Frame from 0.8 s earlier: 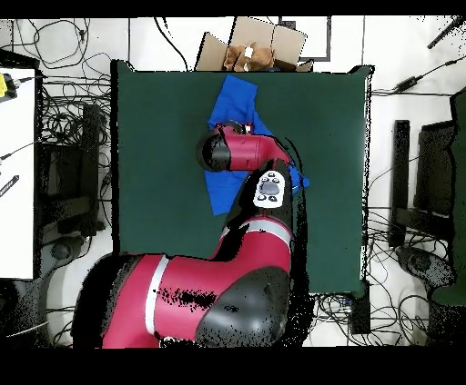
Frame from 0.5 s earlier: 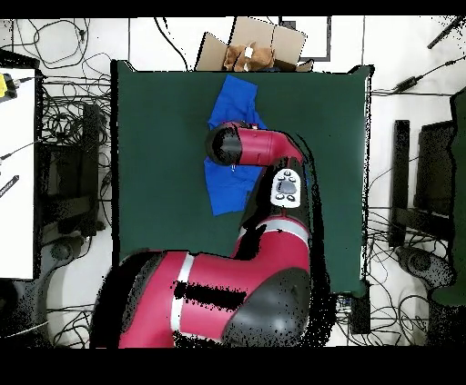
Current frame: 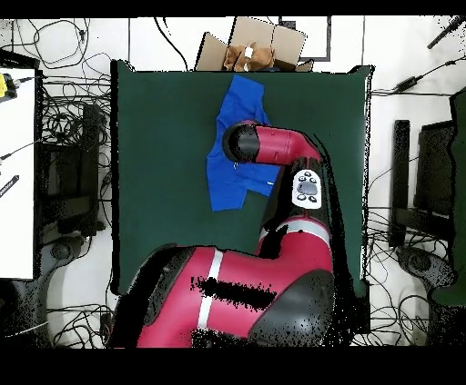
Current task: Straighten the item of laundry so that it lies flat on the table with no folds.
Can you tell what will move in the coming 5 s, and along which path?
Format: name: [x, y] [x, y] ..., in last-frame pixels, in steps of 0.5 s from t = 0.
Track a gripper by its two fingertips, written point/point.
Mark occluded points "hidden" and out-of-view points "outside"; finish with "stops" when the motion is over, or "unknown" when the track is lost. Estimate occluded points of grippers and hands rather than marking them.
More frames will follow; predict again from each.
blue T-shirt: [253, 147] [254, 145] [256, 140] [257, 136] [257, 134] [257, 133] [259, 132] stops
gripper: [251, 126]/[264, 127] [252, 124]/[265, 124] [256, 116]/[269, 116] [257, 110]/[270, 110] [264, 108]/[264, 108] [264, 107]/[264, 107] [267, 105]/[272, 104] [267, 103]/[281, 102] [268, 102]/[281, 101] [268, 101]/[281, 100] [270, 104]/[283, 104]

